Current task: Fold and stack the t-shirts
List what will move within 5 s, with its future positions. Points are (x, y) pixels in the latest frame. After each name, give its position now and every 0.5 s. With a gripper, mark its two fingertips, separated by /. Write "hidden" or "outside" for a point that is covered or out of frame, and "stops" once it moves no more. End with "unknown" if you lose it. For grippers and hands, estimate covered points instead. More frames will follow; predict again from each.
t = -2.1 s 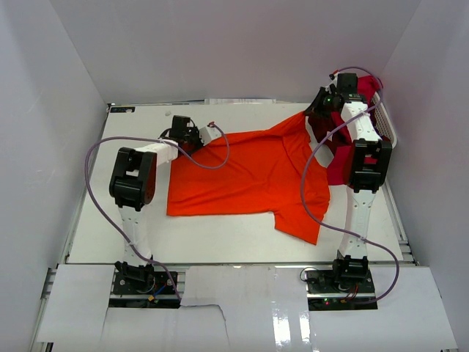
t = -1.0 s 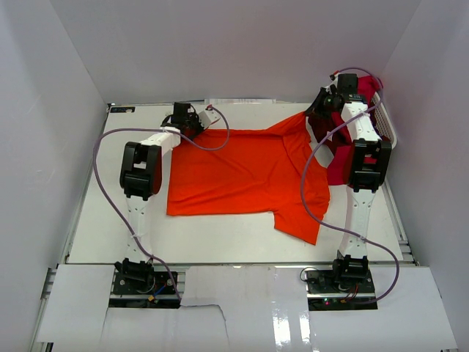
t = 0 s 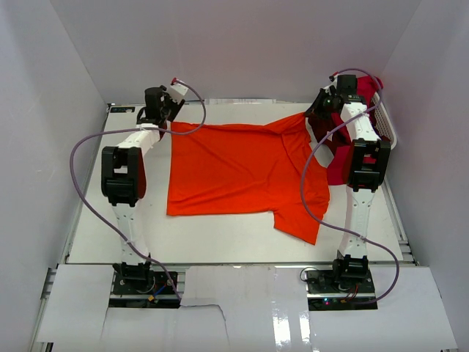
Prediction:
robot's left gripper: (163, 100)/(174, 108) (144, 96)/(160, 101) (145, 116)/(151, 111) (151, 118)/(155, 113) (164, 125)/(168, 120) (167, 124)/(172, 119) (174, 123)/(178, 121) (173, 123)/(176, 122) (174, 124)/(175, 124) stops

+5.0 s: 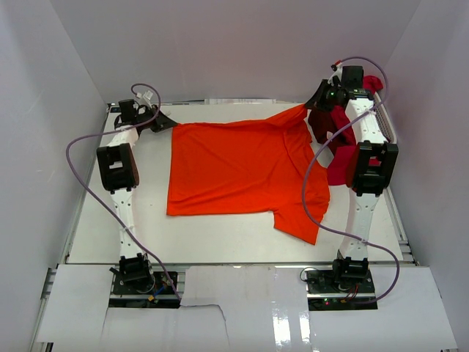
robot's left gripper: (177, 124)/(177, 124) (174, 113)/(174, 113) (172, 123)/(172, 123) (165, 124)/(165, 124) (164, 123)/(164, 123) (177, 122)/(177, 122) (175, 133)/(175, 133) (173, 133)/(173, 133) (172, 141)/(172, 141) (169, 139)/(169, 139) (169, 138)/(169, 138)
robot's right gripper: (305, 106)/(305, 106) (304, 110)/(304, 110) (302, 106)/(302, 106) (302, 102)/(302, 102) (304, 98)/(304, 98) (306, 99)/(306, 99) (307, 106)/(307, 106) (307, 115)/(307, 115) (310, 119)/(310, 119) (322, 120)/(322, 120) (323, 121)/(323, 121)

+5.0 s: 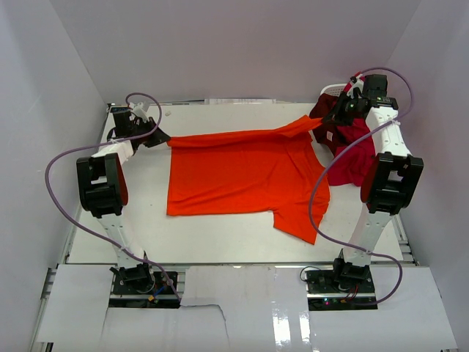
orange t-shirt: (254, 177) (254, 180) (254, 181) (254, 182) (254, 182) (254, 182) (254, 182) (254, 182) (254, 182) (249, 179) (241, 177)
robot's left gripper: (169, 138)/(169, 138) (170, 141)/(170, 141) (170, 145)/(170, 145) (172, 151)/(172, 151) (175, 161)/(175, 161) (165, 163)/(174, 158) (156, 145)/(167, 138) (166, 150)/(175, 144) (175, 150)/(180, 147) (174, 146)/(174, 146) (162, 145)/(162, 145)
robot's right gripper: (323, 121)/(323, 121) (323, 130)/(323, 130) (321, 141)/(321, 141) (320, 148)/(320, 148) (319, 161)/(319, 161) (316, 157)/(330, 164) (313, 136)/(327, 142) (310, 133)/(324, 139) (310, 133)/(324, 139) (307, 133)/(320, 139) (292, 131)/(304, 137)

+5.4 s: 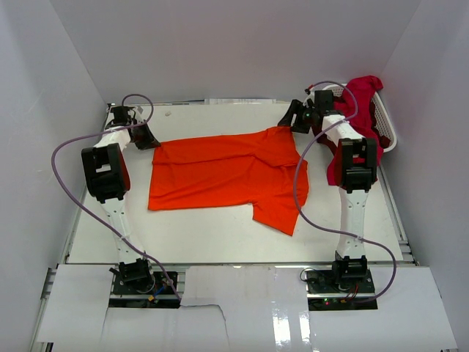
orange t-shirt: (234, 175) (230, 172) (226, 169) (226, 169) (226, 170) (227, 170) (225, 168) stops
robot's left gripper: (158, 145)/(158, 145) (153, 146)/(153, 146) (148, 146)/(148, 146) (148, 146)/(148, 146) (148, 146)/(148, 146) (149, 146)/(149, 146) (148, 142)/(148, 142) (147, 137)/(150, 135) (147, 138)/(150, 136) stops
robot's right gripper: (279, 125)/(290, 129) (279, 124)/(289, 128) (283, 125)/(292, 128) (279, 120)/(287, 124) (282, 126)/(282, 126) (294, 126)/(298, 128) (295, 122)/(306, 127) (290, 145)/(300, 149) (288, 157)/(297, 161) (291, 164)/(291, 164) (292, 167)/(292, 167)

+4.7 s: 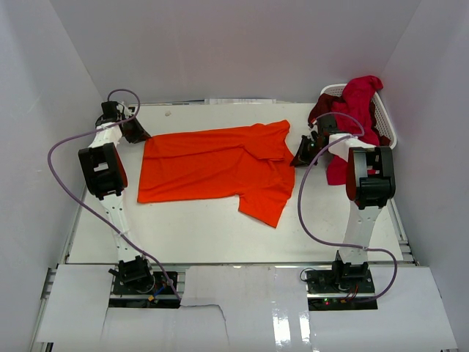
robot's left gripper: (149, 138)/(150, 136) (151, 136)/(151, 136) (150, 135)/(150, 135) (151, 135)/(151, 135) (150, 135)/(154, 131) (136, 129)/(141, 125) (173, 145)/(178, 142) (191, 172)/(194, 171) (195, 188)/(196, 187) (195, 192)/(196, 191) (195, 197)/(196, 197)
robot's right gripper: (291, 165)/(291, 165) (294, 169)/(294, 169) (302, 175)/(302, 175) (299, 172)/(307, 176) (306, 165)/(315, 169) (298, 151)/(308, 153) (273, 148)/(282, 147) (261, 157)/(270, 152) (259, 166)/(268, 161) (257, 168)/(264, 163) (253, 167)/(260, 162)

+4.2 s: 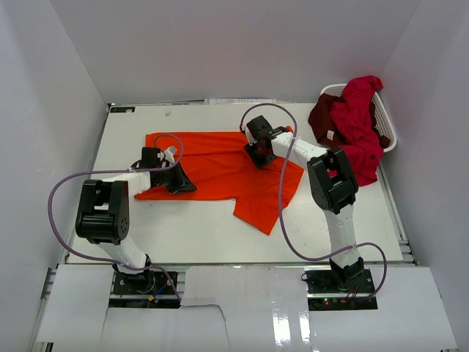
robot's left gripper: (195, 189)/(196, 188) (195, 194)/(196, 194) (195, 199)/(195, 199) (195, 203)/(195, 203) (195, 203)/(195, 203) (195, 203)/(195, 203) (196, 204)/(196, 203) (196, 204)/(197, 204) (199, 189)/(199, 189) (219, 140)/(220, 139) (235, 143)/(236, 143)
robot's right gripper: (260, 168)/(267, 163) (254, 169)/(262, 163) (255, 165)/(261, 161) (258, 163)/(261, 160) (252, 158)/(252, 158) (260, 160)/(260, 160) (265, 148)/(265, 148) (266, 145)/(275, 146) (258, 145)/(267, 140) (261, 156)/(265, 151) (252, 156)/(256, 150)

